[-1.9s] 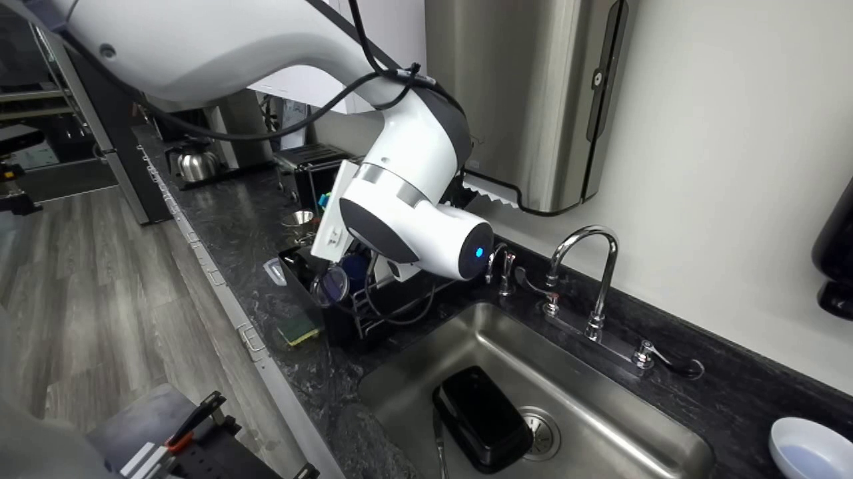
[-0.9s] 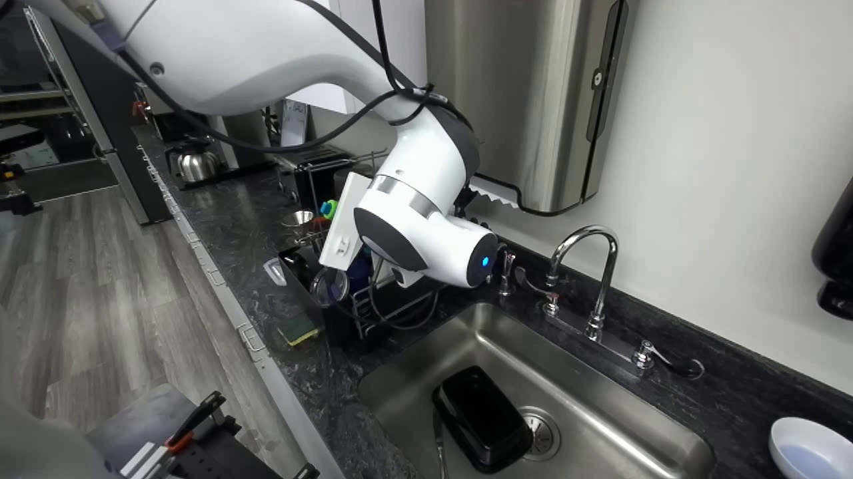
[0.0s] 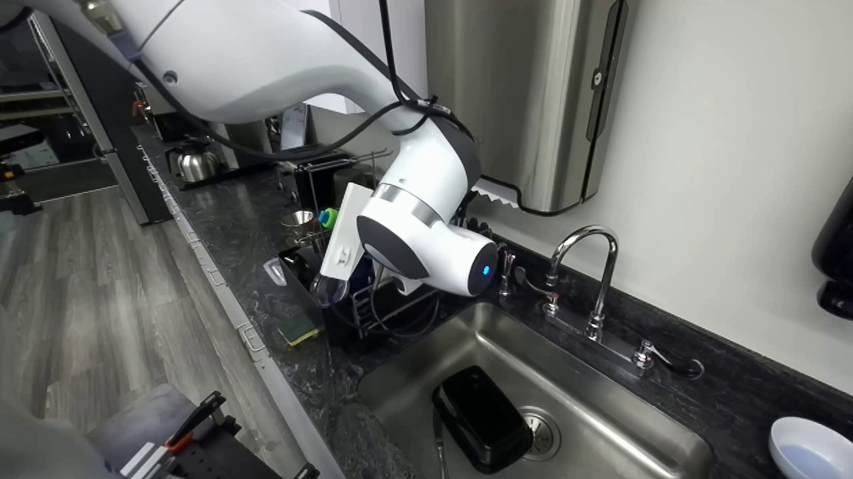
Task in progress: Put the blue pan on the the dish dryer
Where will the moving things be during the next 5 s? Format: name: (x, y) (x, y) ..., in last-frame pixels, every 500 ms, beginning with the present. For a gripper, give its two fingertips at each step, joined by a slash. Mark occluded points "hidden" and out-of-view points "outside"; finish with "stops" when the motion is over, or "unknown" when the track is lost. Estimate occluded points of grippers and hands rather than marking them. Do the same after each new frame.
blue pan with green handle: (359, 221) (357, 226) (357, 226) (357, 226) (357, 226) (357, 226) (356, 230) (355, 237) (354, 243) (347, 250) (344, 256)
gripper: (335, 232)/(340, 216) (333, 236)/(338, 221) (334, 236)/(338, 220) (334, 236)/(338, 220) (334, 236)/(338, 220) (334, 236)/(338, 220) (333, 241)/(339, 216) (333, 252)/(344, 209) (329, 258)/(339, 214) (321, 266)/(330, 221) (309, 279)/(317, 233)

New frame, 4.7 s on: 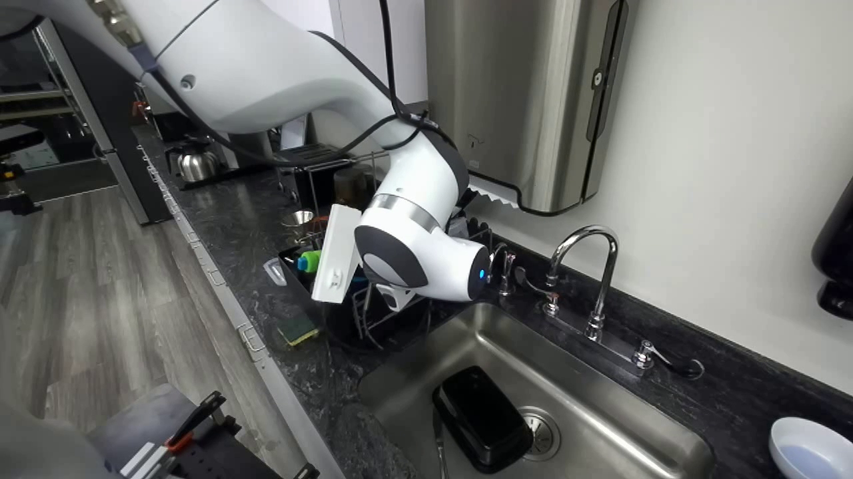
blue pan with green handle: (343, 254) (345, 257) (348, 261) (350, 258) (349, 247) (346, 232) (353, 243) (354, 255) stops
gripper: (314, 272)/(323, 227) (304, 287)/(310, 241) (301, 295)/(301, 257) (303, 284)/(301, 269) (307, 267)/(303, 256) (301, 250)/(296, 239) (315, 273)/(308, 263) (320, 291)/(312, 282) (331, 293)/(324, 285) stops

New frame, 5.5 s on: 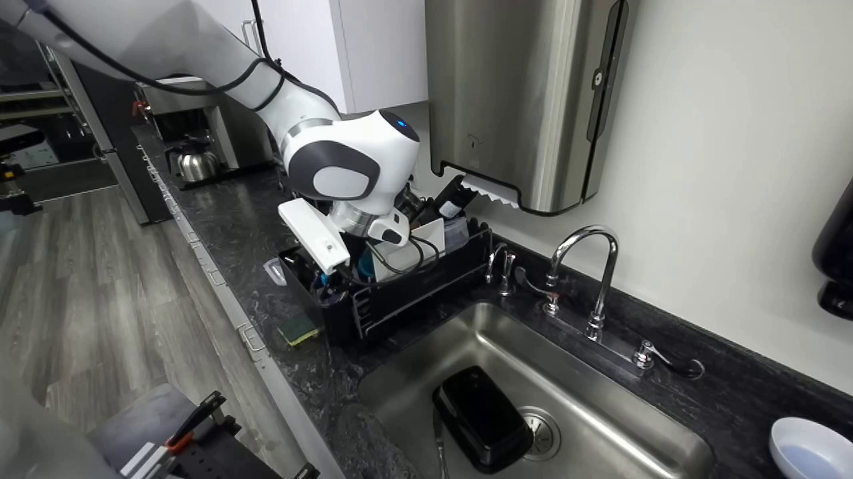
gripper: (328, 298)/(321, 290) (326, 300)/(320, 292) (324, 300)/(317, 292) (328, 305)/(309, 282) (334, 306)/(307, 275) (335, 304)/(308, 273) (326, 298)/(312, 282) (318, 290)/(317, 290) (320, 295)/(313, 286) (313, 301)/(292, 275) (298, 287)/(270, 252)

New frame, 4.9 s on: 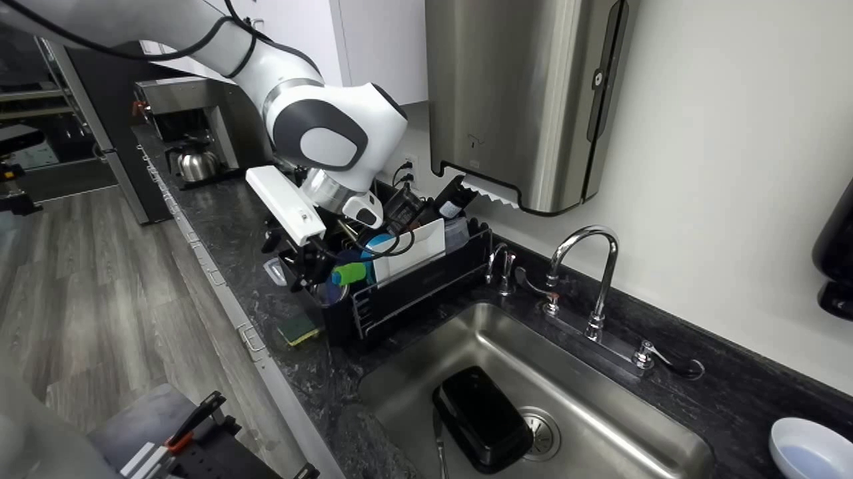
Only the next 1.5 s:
gripper: (298, 290)/(270, 255) (314, 261)/(286, 223) (340, 249)/(308, 208) (345, 253)/(312, 212)

